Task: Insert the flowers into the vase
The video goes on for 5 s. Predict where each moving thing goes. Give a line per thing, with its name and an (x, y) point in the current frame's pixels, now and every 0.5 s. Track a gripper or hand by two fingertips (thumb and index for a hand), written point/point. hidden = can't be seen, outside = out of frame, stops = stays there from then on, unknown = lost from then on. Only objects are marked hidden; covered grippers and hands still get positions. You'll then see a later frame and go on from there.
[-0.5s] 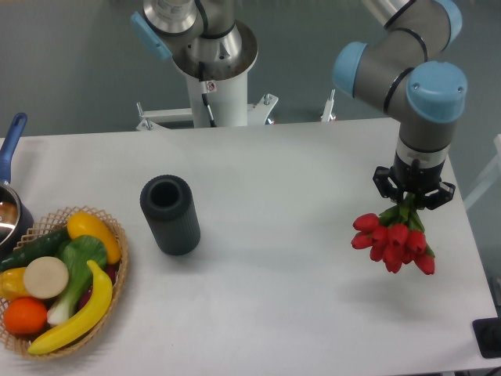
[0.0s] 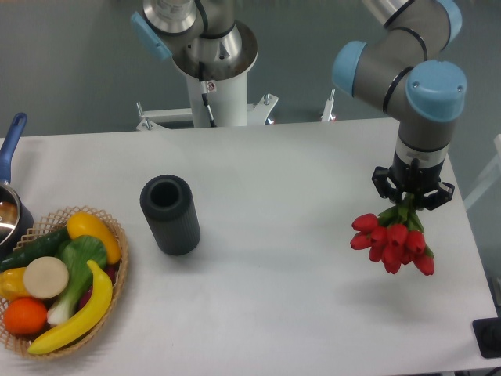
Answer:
bouquet of red tulips: (394, 237) (348, 254) (302, 271) (250, 256) (196, 184) (149, 120) (132, 110) (141, 124) (147, 148) (156, 167) (160, 174)
gripper: (406, 210)/(406, 210) (381, 236)/(381, 236) (318, 274)/(318, 274) (253, 272)/(252, 272) (196, 223)/(194, 221) (146, 160)/(144, 158) (130, 148)/(127, 145) (140, 157)/(137, 153) (149, 183)/(141, 172) (161, 200)/(143, 175) (180, 201)/(151, 166)

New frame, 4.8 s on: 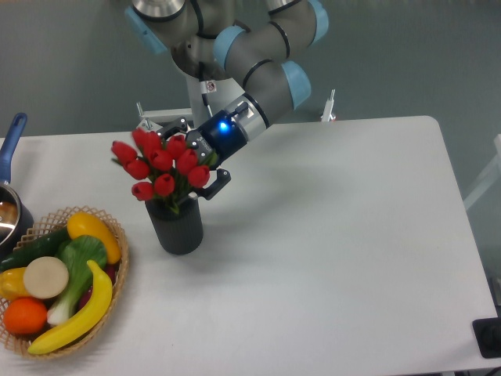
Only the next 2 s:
bouquet of red tulips: (161, 174) (156, 173) (151, 173) stops
human hand: outside outside outside (170, 297)/(133, 275) (195, 224)/(132, 198)
gripper: (175, 202)/(147, 165) (194, 202)/(164, 168) (252, 183)/(215, 158) (379, 153)/(335, 144) (434, 173)/(390, 162)

